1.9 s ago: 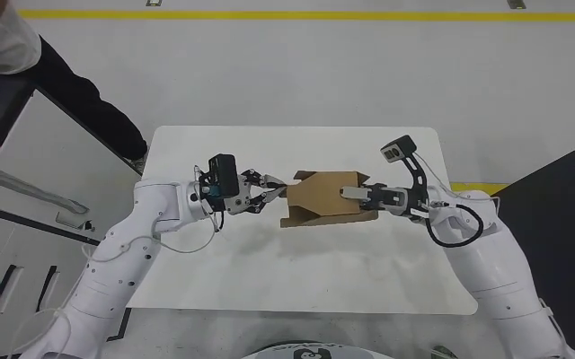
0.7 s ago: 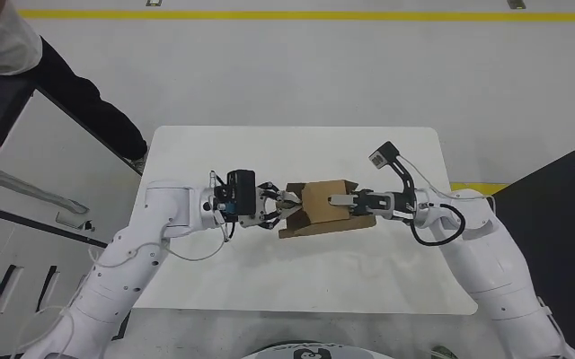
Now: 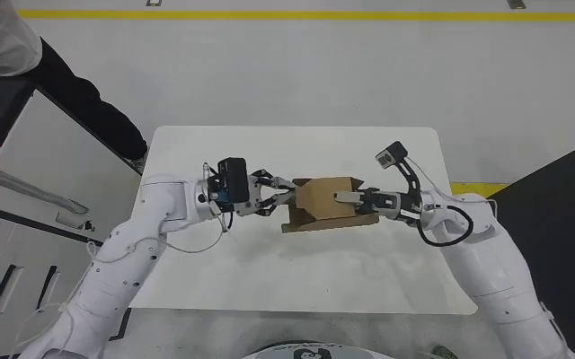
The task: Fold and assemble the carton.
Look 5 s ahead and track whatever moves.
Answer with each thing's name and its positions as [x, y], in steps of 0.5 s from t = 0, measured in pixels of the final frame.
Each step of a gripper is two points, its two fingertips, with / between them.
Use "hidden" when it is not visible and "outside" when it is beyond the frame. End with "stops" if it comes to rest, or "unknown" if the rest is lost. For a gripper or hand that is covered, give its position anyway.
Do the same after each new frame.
brown cardboard carton: [330, 204] [340, 185] [335, 189] [332, 192] [330, 194] [333, 188] [335, 181] [331, 180] [327, 188] stops
robot's left gripper: [301, 188]/[301, 188] [278, 184]/[278, 184] [307, 205]/[307, 206] [309, 203]/[309, 204] [319, 208]/[319, 209] [305, 191]/[305, 191] [297, 188]/[298, 188] [309, 200]/[310, 200] [314, 206]/[314, 206] [314, 207]/[314, 208] [308, 201]/[308, 202]
robot's right gripper: [333, 198]/[333, 199] [354, 182]/[354, 182] [341, 185]/[341, 185] [339, 191]/[338, 191] [335, 192]/[334, 192] [342, 187]/[342, 187] [347, 174]/[347, 174] [337, 180]/[337, 180] [334, 187]/[334, 187] stops

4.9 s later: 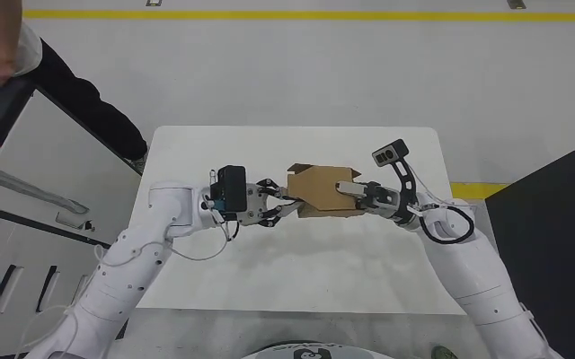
brown cardboard carton: [325, 190] [328, 192] [330, 193] [333, 200] [332, 205] stops
robot's left gripper: [308, 200]/[308, 200] [304, 191]/[304, 192] [290, 180]/[291, 181] [285, 172]/[285, 173] [301, 183]/[301, 183] [308, 194]/[308, 194] [314, 199]/[314, 200] [312, 197]/[312, 198] [305, 187]/[305, 188] [305, 187]/[306, 188] [314, 199]/[314, 200]

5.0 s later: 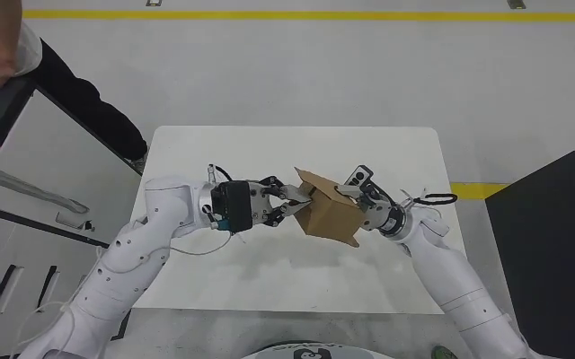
robot's left gripper: [313, 199]/[313, 199] [320, 207]/[320, 208] [319, 207]/[319, 208] [311, 198]/[312, 199] [311, 200]/[311, 201] [315, 206]/[315, 207] [317, 207]/[317, 208] [315, 204]/[315, 205] [313, 197]/[313, 198] [301, 183]/[301, 183] [300, 182]/[301, 183]

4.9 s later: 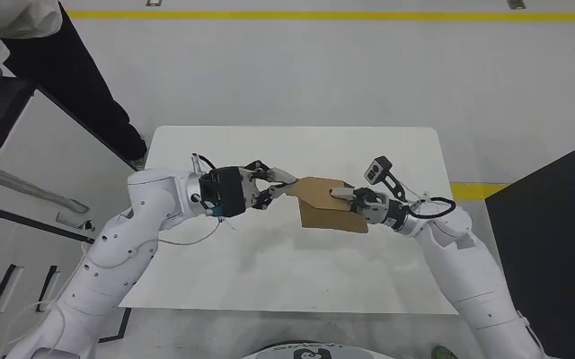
brown cardboard carton: [329, 205] [331, 204] [333, 203] [334, 201] [333, 197] [333, 198] [333, 200] [333, 201] [333, 202] [338, 199] [346, 197]
robot's left gripper: [299, 179]/[299, 180] [311, 195]/[311, 195] [317, 201]/[317, 202] [313, 201]/[313, 202] [314, 200]/[314, 200] [318, 205]/[318, 205] [324, 211]/[324, 211] [326, 209]/[326, 209] [328, 208]/[328, 209] [317, 193]/[317, 194] [298, 176]/[298, 176]
robot's right gripper: [328, 195]/[328, 196] [338, 189]/[337, 190] [338, 192]/[338, 192] [339, 194]/[339, 194] [338, 190]/[338, 190] [339, 191]/[338, 191] [339, 192]/[339, 193] [337, 191]/[337, 191] [336, 196]/[335, 196] [343, 193]/[343, 194] [365, 189]/[365, 189]

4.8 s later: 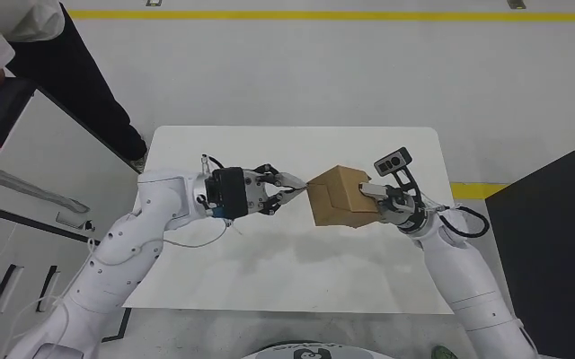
brown cardboard carton: [344, 197] [350, 195] [355, 193] [355, 192] [352, 190] [348, 182] [339, 171] [328, 172] [314, 188] [304, 198] [301, 201]
robot's left gripper: [309, 185]/[309, 186] [287, 170]/[287, 170] [247, 157]/[247, 157] [216, 159]/[217, 162] [199, 123]/[216, 200] stops
robot's right gripper: [354, 191]/[353, 192] [370, 186]/[370, 186] [370, 186]/[370, 186] [370, 186]/[370, 186] [350, 193]/[350, 193] [344, 188]/[344, 188] [324, 188]/[325, 188] [314, 197]/[315, 196] [308, 205]/[308, 204] [302, 216]/[302, 215] [299, 215]/[299, 215]

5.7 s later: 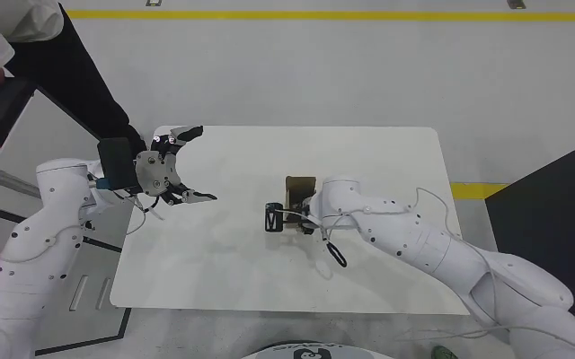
robot's left gripper: [198, 122]/[216, 202] [198, 122]/[216, 202] [198, 122]/[216, 202] [198, 122]/[216, 202] [198, 122]/[216, 202] [203, 126]/[219, 204] [216, 139]/[229, 205] [231, 161]/[235, 209] [242, 187]/[241, 197] [247, 199]/[249, 195] [260, 202]/[260, 202]
robot's right gripper: [300, 228]/[300, 207] [298, 220]/[303, 186] [300, 221]/[313, 171] [313, 221]/[321, 195] [321, 216]/[324, 203] [334, 216]/[332, 210] [334, 216]/[332, 210] [334, 216]/[332, 210] [334, 216]/[332, 210] [334, 216]/[332, 210] [326, 212]/[328, 211]

